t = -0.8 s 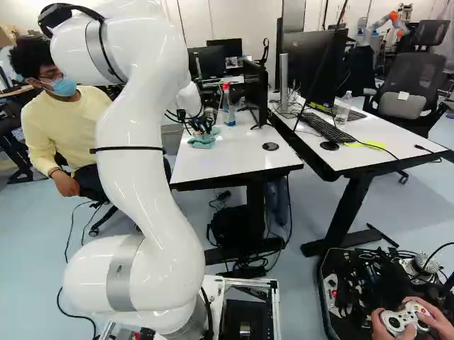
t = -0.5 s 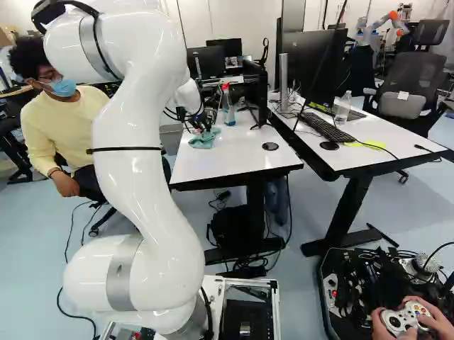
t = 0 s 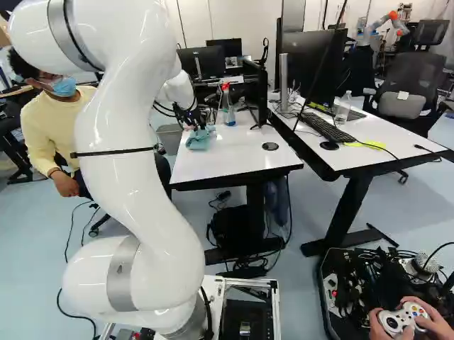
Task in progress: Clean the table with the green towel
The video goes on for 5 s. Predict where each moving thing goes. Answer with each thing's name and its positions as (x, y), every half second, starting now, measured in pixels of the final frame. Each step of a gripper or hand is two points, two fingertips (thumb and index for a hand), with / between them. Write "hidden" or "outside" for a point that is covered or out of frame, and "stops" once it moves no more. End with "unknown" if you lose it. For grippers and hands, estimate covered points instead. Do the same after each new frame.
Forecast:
green towel: (199, 139) (195, 138) (190, 139) (184, 140) (182, 141) (180, 143) (178, 150) (183, 161) (187, 170) stops
operator's left hand: (409, 328)/(379, 308) (410, 329)/(379, 307) (408, 327)/(379, 307) (406, 326)/(378, 307) (411, 328)/(379, 307) (412, 329)/(379, 308) (410, 328)/(379, 308) (397, 320)/(378, 308) (386, 313)/(378, 308) (386, 314)/(374, 306) (383, 318)/(374, 311)
operator's right hand: (416, 319)/(402, 300) (416, 317)/(401, 299) (414, 317)/(398, 301) (413, 316)/(396, 302) (414, 313)/(396, 303) (414, 315)/(396, 303) (415, 315)/(395, 304) (415, 311)/(396, 303) (415, 308)/(396, 302) (414, 309)/(395, 302) (415, 316)/(397, 306)
robot's right gripper: (202, 133)/(206, 132) (198, 131)/(202, 131) (190, 131)/(195, 130) (186, 133)/(191, 133) (186, 134)/(190, 133) (183, 136)/(188, 135) (181, 141)/(186, 140) (182, 143)/(187, 142) (171, 143)/(196, 140) (167, 143)/(199, 139) (169, 143)/(200, 140)

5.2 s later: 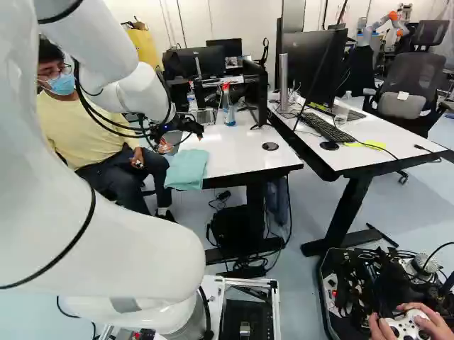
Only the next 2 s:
white game controller: (407, 328) (407, 332) (399, 315) stops
operator's left hand: (382, 319)/(375, 313) (384, 329)/(378, 323) (372, 306)/(367, 302) (370, 305)/(365, 302) (368, 305)/(362, 302)
operator's right hand: (416, 319)/(397, 307) (415, 324)/(399, 313) (406, 305)/(392, 295) (404, 307)/(390, 296) (402, 309)/(389, 297)
robot's right gripper: (171, 144)/(202, 140) (176, 146)/(206, 142) (182, 148)/(212, 146) (189, 151)/(219, 149) (193, 153)/(223, 152)

